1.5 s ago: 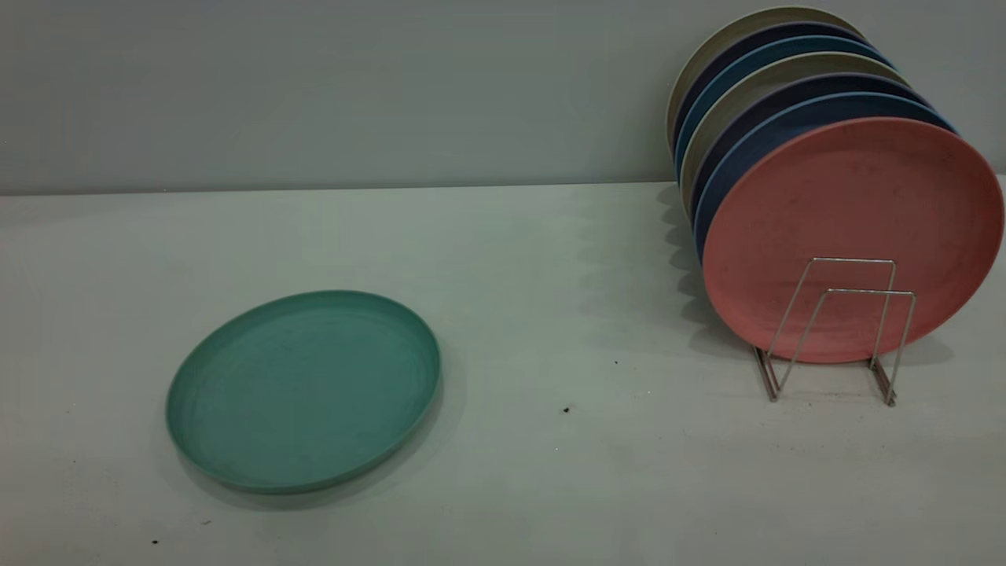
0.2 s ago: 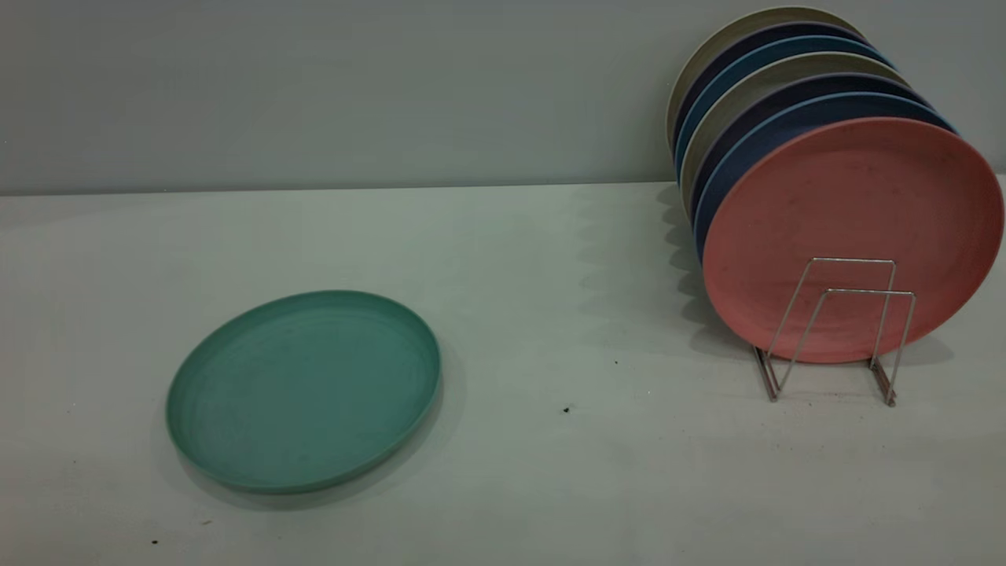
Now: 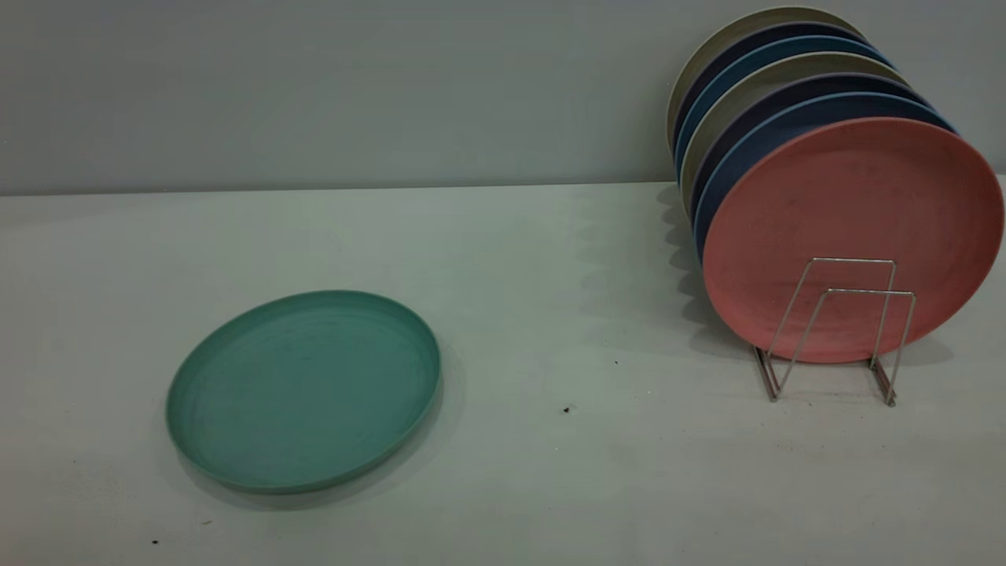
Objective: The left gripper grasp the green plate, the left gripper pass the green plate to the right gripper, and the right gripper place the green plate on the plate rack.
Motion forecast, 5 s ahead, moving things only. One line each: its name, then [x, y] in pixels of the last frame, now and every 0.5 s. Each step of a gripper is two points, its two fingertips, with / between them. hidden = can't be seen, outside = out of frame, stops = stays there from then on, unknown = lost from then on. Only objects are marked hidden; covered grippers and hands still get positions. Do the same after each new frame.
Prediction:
green plate: [303, 392] [303, 392] [303, 392] [303, 392] [303, 392] [317, 389] [309, 361] [401, 348] [502, 336] [584, 336] [601, 332]
robot's left gripper: outside outside outside/[12, 130] [95, 281]/[141, 246] [145, 414]/[185, 378] [197, 429]/[223, 400] [199, 396]/[200, 395] [247, 290]/[248, 290] [373, 322]/[374, 321] [438, 331]/[439, 331] [427, 304]/[451, 277]
robot's right gripper: outside outside outside outside outside outside [956, 147]/outside [768, 231]/[800, 256] [655, 292]/[685, 307] [663, 295]/[681, 304] [678, 299]/[686, 303]

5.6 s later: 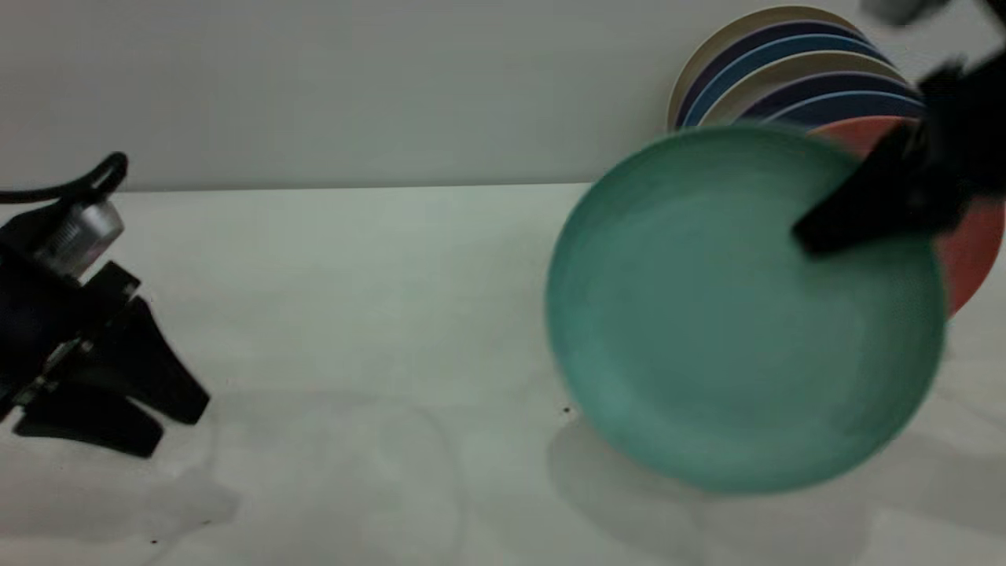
green plate: [747, 308] [861, 134] [877, 136] [865, 181] [854, 233] [857, 266] stops
robot's left gripper: [156, 437]/[198, 404] [129, 435]/[174, 405] [129, 435]/[174, 405] [129, 435]/[174, 405] [129, 436]/[174, 406] [126, 423]/[171, 395] [9, 234]/[62, 215] outside outside outside outside
robot's right gripper: [805, 237]/[810, 233] [931, 18]/[932, 7] [918, 38]/[916, 26] [893, 98]/[892, 87] [885, 135]/[884, 105] [922, 123]/[935, 68] outside outside outside outside outside

